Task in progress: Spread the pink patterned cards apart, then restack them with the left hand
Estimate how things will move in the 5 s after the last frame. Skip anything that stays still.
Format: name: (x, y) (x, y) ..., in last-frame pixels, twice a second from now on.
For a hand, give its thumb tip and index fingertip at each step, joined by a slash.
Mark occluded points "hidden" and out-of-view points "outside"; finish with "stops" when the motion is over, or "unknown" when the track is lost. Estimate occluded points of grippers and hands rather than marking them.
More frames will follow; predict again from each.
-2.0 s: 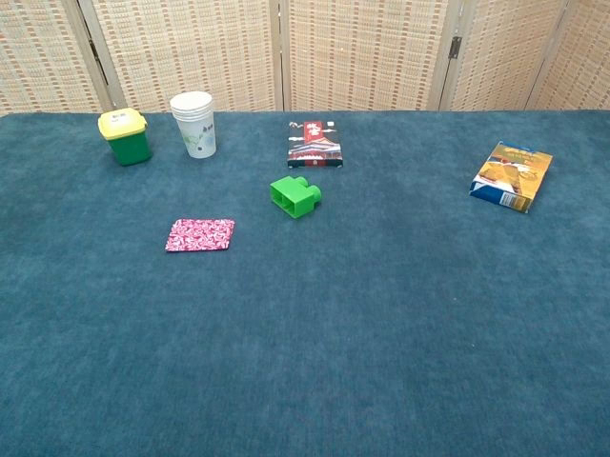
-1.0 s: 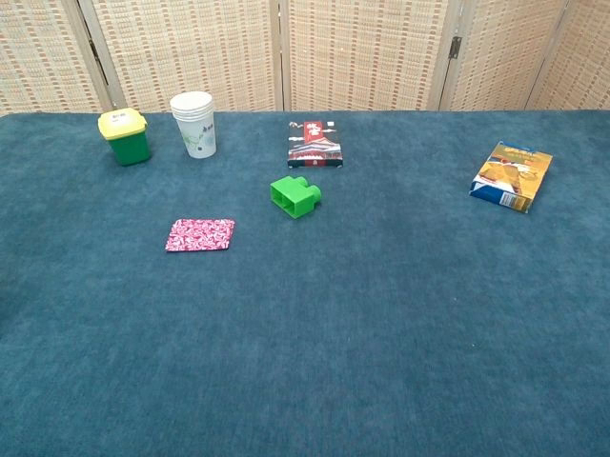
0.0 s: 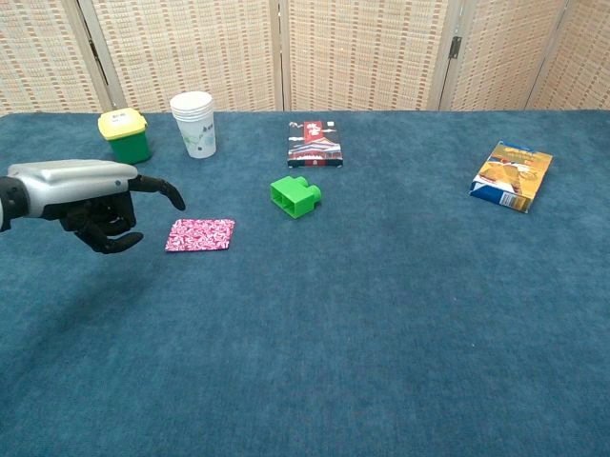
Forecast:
pink patterned card: (200, 235) (200, 235) (201, 239) (204, 259) (205, 281) (202, 291) stops
pink patterned card: (200, 234) (200, 234) (201, 237) (206, 252) (208, 258) (208, 258) (209, 258) (218, 258) (241, 257) (258, 255) (262, 253)
left hand: (142, 235)/(183, 208) (156, 245)/(194, 217) (158, 254)/(195, 226) (157, 274)/(199, 246) (155, 285)/(200, 260) (151, 275)/(191, 254) (130, 277)/(170, 255) (145, 284)/(183, 264) (172, 282)/(204, 268) (191, 277)/(219, 266) (184, 269)/(220, 248)

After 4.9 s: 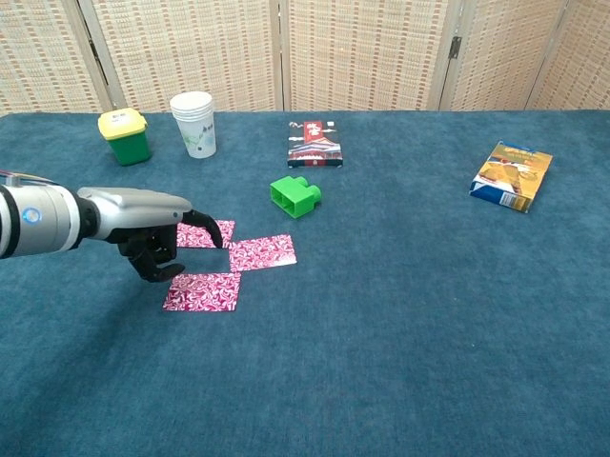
pink patterned card: (201, 233) (201, 233) (201, 233) (201, 233) (201, 233) (201, 233) (202, 234) (197, 235) (177, 237) (179, 265) (192, 281)
left hand: (183, 268)/(219, 247) (189, 275)/(224, 255) (195, 257)/(228, 232) (167, 243)/(197, 207) (179, 248)/(203, 215) (185, 249)/(208, 218) (189, 248)/(207, 219) (181, 249)/(199, 220) (159, 253)/(179, 220) (160, 281)/(182, 246) (175, 298)/(195, 261)

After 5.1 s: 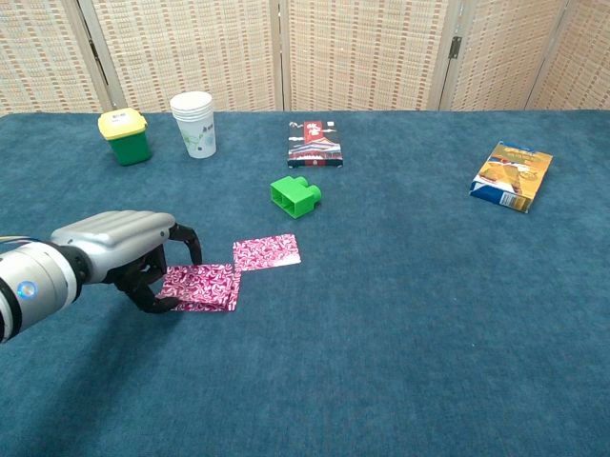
left hand: (178, 301)/(197, 264) (184, 307)/(204, 268) (188, 305)/(210, 260) (206, 284)/(229, 236) (237, 256)/(255, 217) (253, 275)/(267, 237) (257, 272)/(270, 235) (261, 270)/(272, 236) (260, 271)/(270, 237) (258, 270)/(270, 237) (254, 267)/(270, 234)

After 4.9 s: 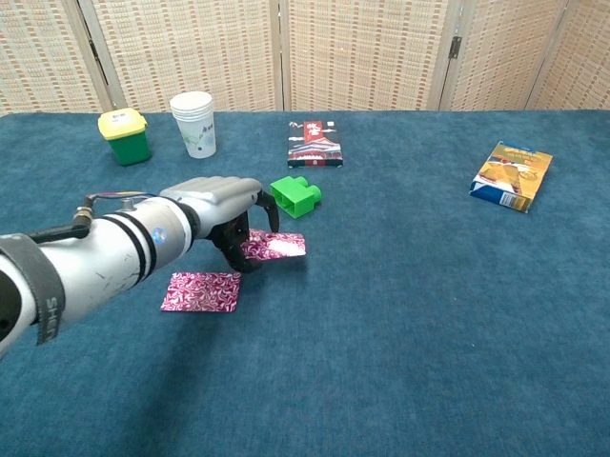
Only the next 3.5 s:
pink patterned card: (271, 245) (240, 260) (218, 275) (213, 286) (206, 288) (202, 291) stops
left hand: (260, 264)/(275, 231) (227, 280)/(249, 246) (203, 298)/(230, 261) (197, 308)/(226, 269) (190, 309)/(218, 270) (187, 312)/(216, 272) (175, 269)/(207, 208) (35, 192)/(59, 135)

